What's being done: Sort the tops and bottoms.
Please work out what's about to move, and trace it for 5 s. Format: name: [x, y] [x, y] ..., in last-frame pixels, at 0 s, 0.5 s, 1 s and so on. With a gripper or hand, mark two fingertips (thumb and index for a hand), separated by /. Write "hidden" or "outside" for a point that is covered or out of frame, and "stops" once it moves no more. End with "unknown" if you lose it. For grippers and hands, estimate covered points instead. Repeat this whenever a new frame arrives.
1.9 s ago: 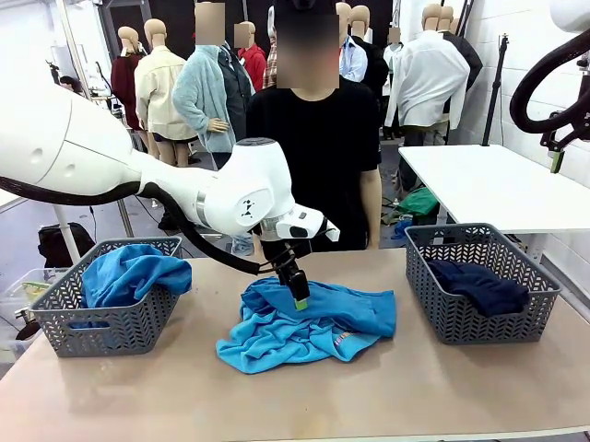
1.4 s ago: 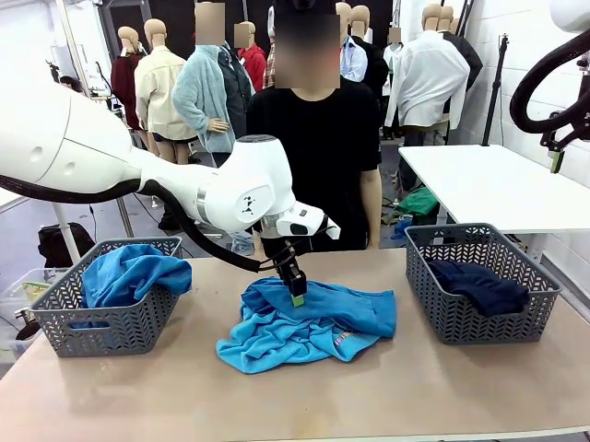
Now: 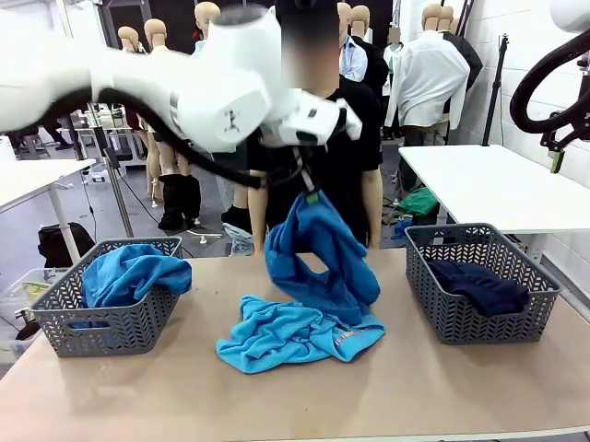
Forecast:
medium blue garment: [323, 261] [335, 224] [348, 187] [355, 168] [351, 170] [354, 169] [351, 169] [350, 167] [350, 163] [299, 126] [169, 138]
hand on the left: outside outside [266, 261]/[261, 270] [257, 226]/[248, 235] [160, 187]/[146, 197] [138, 197]/[125, 216] [135, 205]/[123, 225] [139, 204]/[126, 225] [144, 203]/[132, 224] [149, 200]/[136, 221] [152, 199]/[139, 220]
robot's left gripper: [311, 202]/[311, 202] [330, 91]/[330, 91] [343, 29]/[343, 29] [342, 36]/[342, 36] [342, 35]/[342, 35] [342, 34]/[342, 34] [342, 34]/[342, 34] [342, 34]/[342, 34] [342, 35]/[342, 35] outside outside

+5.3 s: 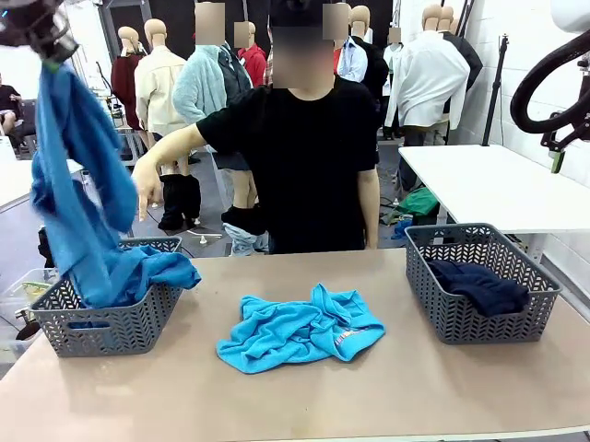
medium blue garment: [83, 190] [86, 201] [87, 204] [100, 231] [102, 256] [104, 264] stops
hand on the left: [154, 200]/[141, 221] [157, 201]/[144, 221] [158, 200]/[145, 221] [160, 198]/[147, 220] [160, 198]/[148, 219] [159, 199]/[147, 220] [160, 200]/[147, 220] [178, 211]/[166, 231] [221, 239]/[213, 254] [265, 267]/[259, 278] outside
robot's left gripper: [53, 64]/[53, 64] [52, 80]/[52, 80] [54, 78]/[54, 78] [89, 136]/[89, 136] [92, 205]/[92, 205] [96, 234]/[92, 233] [98, 216]/[80, 210] [90, 177]/[59, 167] [87, 169]/[54, 159] [87, 169]/[55, 159] [47, 148]/[7, 141]
robot's right gripper: outside/[558, 172] outside/[558, 172] outside/[558, 172] outside/[558, 172] outside/[558, 173] outside/[558, 173] outside/[558, 173] outside/[558, 172] outside/[558, 172] outside/[558, 172] [579, 144]/[520, 143]

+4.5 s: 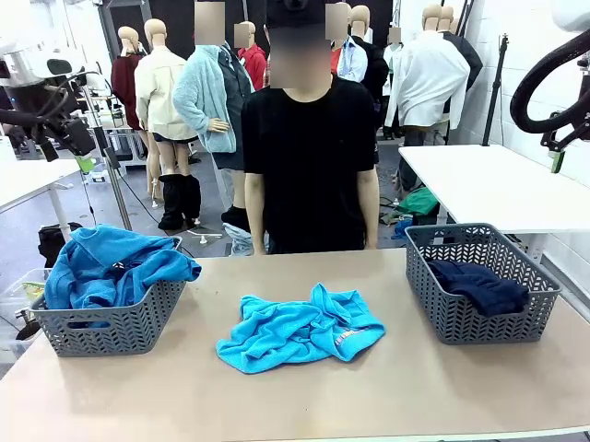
turquoise top with striped collar: [299, 332] [299, 332] [299, 332] [299, 332] [299, 332] [299, 332] [299, 332] [299, 332] [299, 332] [299, 332] [303, 309]
robot's left gripper: [87, 169]/[55, 159] [47, 148]/[7, 141] outside outside outside stops
robot's right gripper: outside/[558, 172] [579, 144]/[520, 143] [425, 133]/[379, 147] [406, 154]/[367, 174] [386, 170]/[349, 189] [343, 262]/[311, 278] [340, 282]/[310, 297] [330, 301]/[302, 317] [326, 307]/[305, 319] [318, 313]/[311, 316] [317, 293]/[314, 294]

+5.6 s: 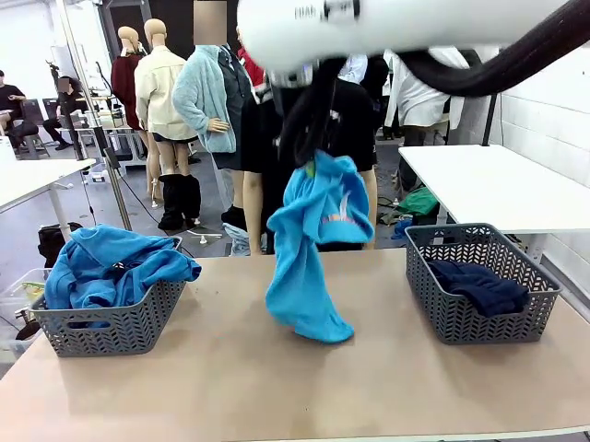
turquoise top with striped collar: [315, 245] [327, 179] [331, 168] [332, 168] [333, 168] [334, 168] [333, 168] [330, 167] [316, 162] [302, 157] [284, 153]
hand on the left: outside outside outside outside outside [159, 161]/[144, 158] [143, 179]/[129, 188] [131, 193]/[118, 211] [135, 192]/[121, 210] [139, 190]/[125, 208] [143, 189]/[129, 206]
robot's right gripper: [318, 170]/[314, 172] [332, 96]/[327, 98] [334, 64]/[329, 66] [336, 67]/[331, 69] [336, 67]/[331, 69] [336, 67]/[331, 69] [336, 67]/[331, 69] [336, 67]/[331, 69] [336, 67]/[331, 69] [335, 67]/[330, 69] [245, 52]/[240, 54]

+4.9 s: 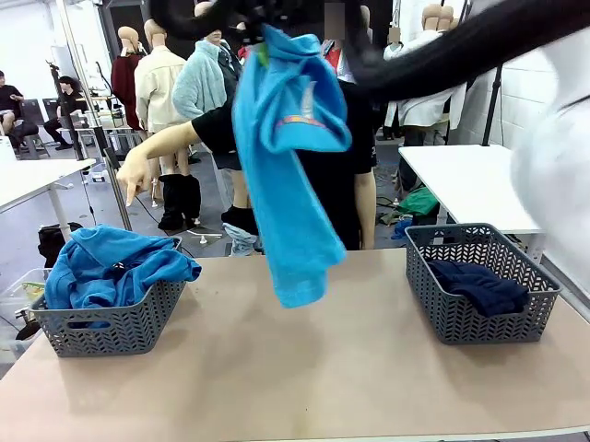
turquoise top with striped collar: [291, 154] [257, 148] [222, 142] [182, 143] [133, 153] [108, 168] [117, 193] [126, 218] [124, 238] [114, 256] [111, 269]
hand on the left: [142, 189]/[128, 206] [145, 190]/[130, 206] [148, 191]/[132, 206] [150, 191]/[135, 207] [153, 191]/[139, 208] [155, 191]/[142, 209] outside outside outside outside outside
robot's right gripper: [268, 57]/[263, 60] [189, 33]/[184, 35] [194, 35]/[189, 37] [192, 43]/[187, 44] [145, 45]/[140, 46] [119, 76]/[113, 77] [154, 150]/[149, 151] [149, 134]/[144, 135] [127, 135]/[123, 136] [116, 184]/[112, 184] [142, 241]/[138, 241]

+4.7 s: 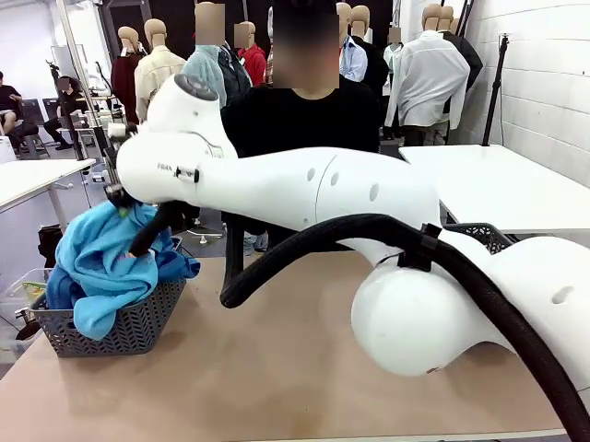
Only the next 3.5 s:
turquoise top with striped collar: [111, 263] [111, 273] [111, 280] stops
robot's right gripper: [130, 210]/[126, 211] [142, 257]/[138, 258] [135, 273]/[131, 273] [139, 260]/[114, 265] [151, 223]/[109, 232] [156, 166]/[111, 177] [164, 141]/[119, 155] [165, 142]/[120, 155]

